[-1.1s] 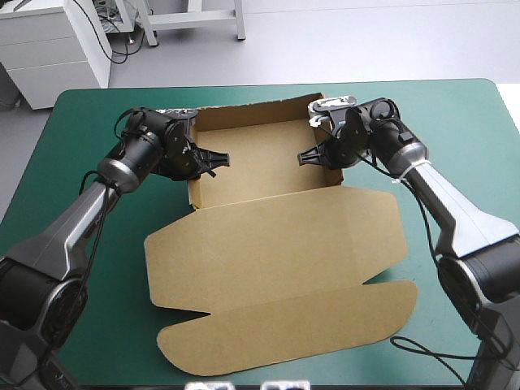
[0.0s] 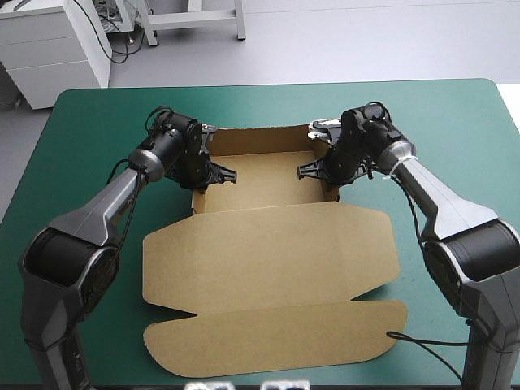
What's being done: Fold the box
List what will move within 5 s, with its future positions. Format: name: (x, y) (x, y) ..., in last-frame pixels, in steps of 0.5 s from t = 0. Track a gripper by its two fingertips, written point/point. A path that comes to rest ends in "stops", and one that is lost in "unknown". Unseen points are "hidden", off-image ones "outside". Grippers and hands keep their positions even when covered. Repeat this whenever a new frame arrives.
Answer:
brown cardboard box: (271, 255) (273, 256) (274, 257) (274, 257) (274, 257) (274, 257) (274, 257) (272, 257) (269, 235) (349, 190) (429, 159)
left gripper: (197, 187)/(202, 187) (190, 192)/(208, 197) (185, 191)/(213, 197) (169, 135)/(200, 139) (123, 108)/(163, 111) (77, 169)/(123, 170) (51, 266)/(95, 266) (54, 303)/(96, 304) stops
right gripper: (327, 186)/(332, 185) (322, 191)/(343, 188) (317, 189)/(346, 186) (319, 132)/(351, 129) (317, 119)/(350, 117) (317, 144)/(350, 141) (318, 179)/(349, 176) (315, 196)/(342, 191) (322, 172)/(331, 170) (416, 142)/(421, 143) (504, 127)/(509, 128)

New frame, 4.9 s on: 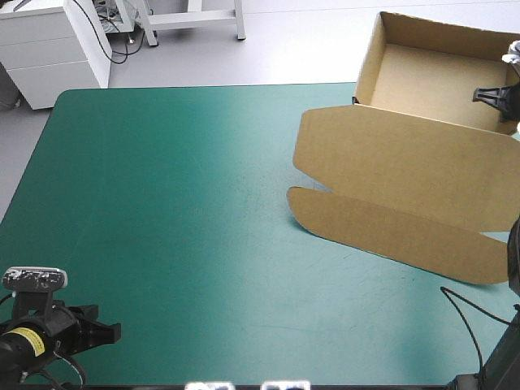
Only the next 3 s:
brown cardboard box: (426, 152) (439, 182) (440, 189) stops
left gripper: (55, 306)/(97, 307) (55, 306)/(97, 307) (55, 306)/(97, 307) (55, 306)/(98, 307) (64, 291)/(106, 294) (73, 276)/(115, 281) (110, 289)/(123, 292)
right gripper: (503, 119)/(509, 121) (506, 152)/(512, 154) (488, 149)/(518, 156) (485, 80)/(518, 87) (451, 149)/(490, 148) (417, 218)/(460, 208) (433, 278)/(447, 272)

